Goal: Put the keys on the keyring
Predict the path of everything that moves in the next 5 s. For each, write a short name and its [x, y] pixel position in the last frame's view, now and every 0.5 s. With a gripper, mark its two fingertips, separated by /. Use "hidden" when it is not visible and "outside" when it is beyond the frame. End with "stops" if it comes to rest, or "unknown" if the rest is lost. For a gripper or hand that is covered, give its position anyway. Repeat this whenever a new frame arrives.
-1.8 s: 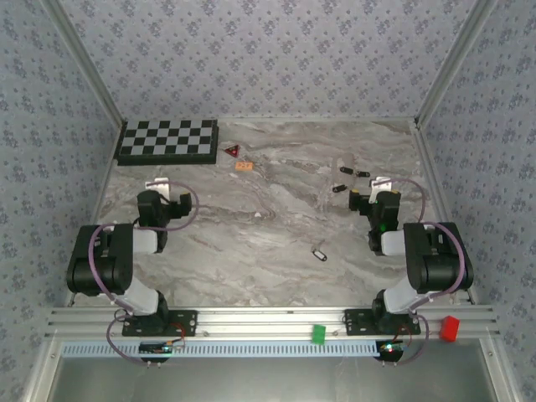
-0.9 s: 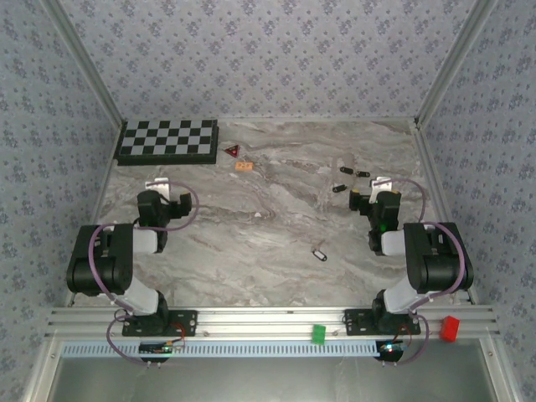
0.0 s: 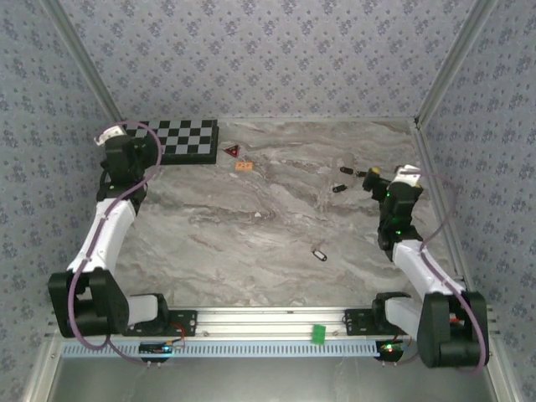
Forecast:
large metal keyring with tagged keys: [349, 178] [349, 178] [349, 178] [349, 178] [336, 184] [291, 204] [267, 212] stops
robot's left gripper: [119, 158]/[146, 141] [157, 187]/[180, 170] [194, 206]/[220, 200] [191, 208]/[218, 204] [189, 209]/[217, 205] [189, 210]/[216, 206] [188, 213]/[215, 209] [211, 202]/[235, 201] [239, 196]/[249, 198] [251, 195]/[258, 197] [255, 194]/[260, 196]
robot's right gripper: [377, 171]/[407, 182] [376, 170]/[395, 189] [340, 165]/[344, 167] [330, 166]/[337, 170] [321, 171]/[328, 175] [260, 200]/[267, 201] [256, 194]/[266, 194] [295, 205]/[307, 204] [303, 201]/[314, 201] stops

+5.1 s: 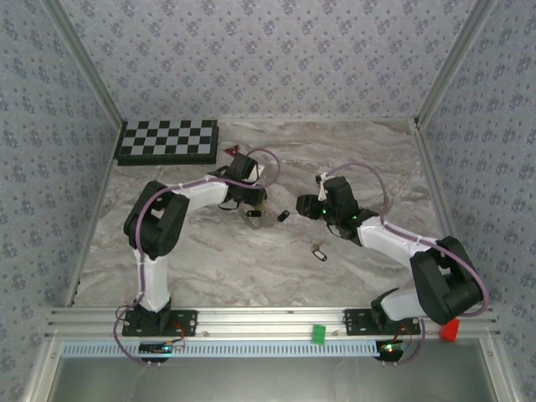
large metal keyring with tagged keys: [266, 211] [267, 209] [273, 200] [268, 201] [270, 211] [274, 204] stops
robot's left gripper: [255, 195]/[259, 197] [256, 197]/[256, 197] [263, 180]/[263, 180] [266, 178]/[266, 178] [271, 188]/[271, 188] stops
robot's right gripper: [300, 201]/[311, 202] [299, 201]/[310, 202] [301, 201]/[312, 201] [305, 196]/[315, 194] [289, 189]/[296, 183] [283, 193]/[287, 186] [280, 191]/[283, 184] [277, 190]/[278, 185] [278, 188]/[278, 188] [280, 185]/[280, 185] [279, 186]/[280, 184]

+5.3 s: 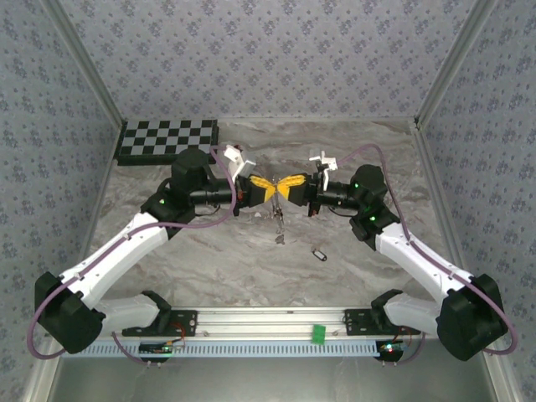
large metal keyring with tagged keys: [277, 207] [282, 197] [286, 191] [282, 194] [278, 197] [278, 198] [277, 199] [278, 193] [280, 189] [280, 192] [282, 193]
robot's left gripper: [274, 188]/[274, 188] [260, 176]/[264, 183] [260, 173]/[264, 179] [270, 171]/[273, 176] [274, 169]/[277, 173] [276, 173]/[278, 177] [277, 177]/[277, 177] [276, 174]/[276, 174] [274, 166]/[275, 166] stops
robot's right gripper: [279, 186]/[279, 186] [288, 175]/[288, 175] [293, 165]/[293, 165] [288, 168]/[288, 168] [283, 175]/[283, 175] [283, 176]/[283, 176] [282, 178]/[282, 178] [291, 178]/[293, 173] [294, 178]/[297, 175] [285, 172]/[286, 170] [281, 170]/[282, 168]

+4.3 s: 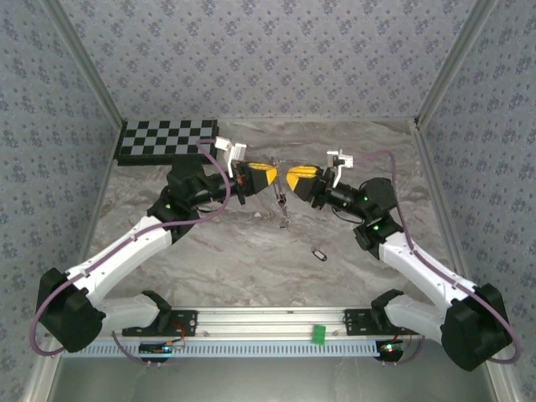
robot's left gripper: [275, 170]/[275, 170] [276, 170]/[276, 170] [276, 169]/[276, 170] [260, 169]/[264, 174] [256, 181]/[260, 186] [255, 183]/[259, 189] [255, 178]/[261, 185] [265, 160]/[270, 166] [263, 160]/[268, 166] [263, 170]/[267, 176] [269, 179]/[272, 186]
robot's right gripper: [288, 175]/[290, 172] [283, 169]/[283, 168] [280, 170]/[280, 170] [281, 174]/[281, 174] [273, 183]/[273, 183] [274, 181]/[274, 181] [275, 170]/[275, 170] [271, 176]/[271, 176] [275, 176]/[275, 176] [282, 180]/[282, 180] [280, 182]/[280, 182]

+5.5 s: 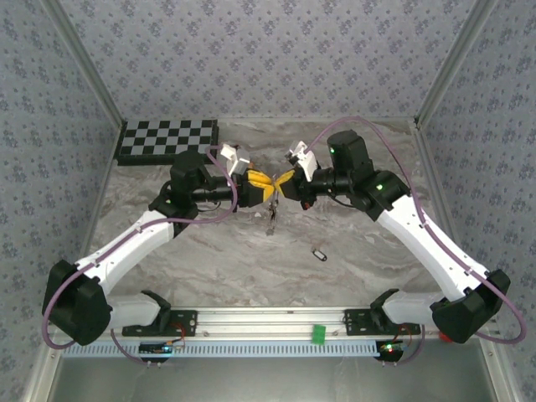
large metal keyring with tagged keys: [273, 203] [272, 207] [281, 199] [275, 195] [277, 192] stops
robot's left gripper: [271, 181]/[273, 187] [272, 186]/[272, 186] [275, 182]/[275, 183] [276, 175]/[276, 176] [276, 168]/[276, 169] stops
robot's right gripper: [277, 185]/[277, 185] [277, 185]/[277, 185] [280, 187]/[283, 181] [288, 179]/[290, 176] [282, 176]/[283, 173] [282, 175]/[283, 172] [284, 172]/[285, 169] [287, 169]/[289, 165] [285, 171]/[286, 167] [285, 175]/[286, 171] [281, 176]/[282, 172]

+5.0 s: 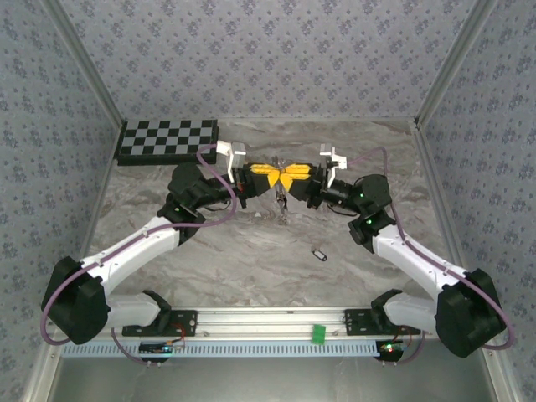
large metal keyring with tagged keys: [281, 190] [279, 192] [280, 191] [281, 191] [281, 192] [280, 196] [277, 204] [274, 212] [274, 210] [276, 214] [279, 209]
robot's left gripper: [278, 171]/[279, 171] [278, 171]/[278, 171] [278, 171]/[278, 171] [279, 172]/[279, 172] [276, 170]/[278, 175] [266, 174]/[268, 180] [266, 184]/[269, 190] [269, 187]/[271, 193] [270, 188]/[271, 194] [273, 193]/[273, 194] [277, 190]/[277, 190]
robot's right gripper: [282, 176]/[283, 172] [281, 174]/[282, 172] [282, 174]/[282, 173] [283, 173]/[283, 173] [283, 175]/[283, 175] [283, 176]/[283, 176] [275, 193]/[275, 193] [276, 197]/[276, 197] [276, 193]/[276, 193] [276, 194]/[276, 194] [283, 196]/[285, 190]

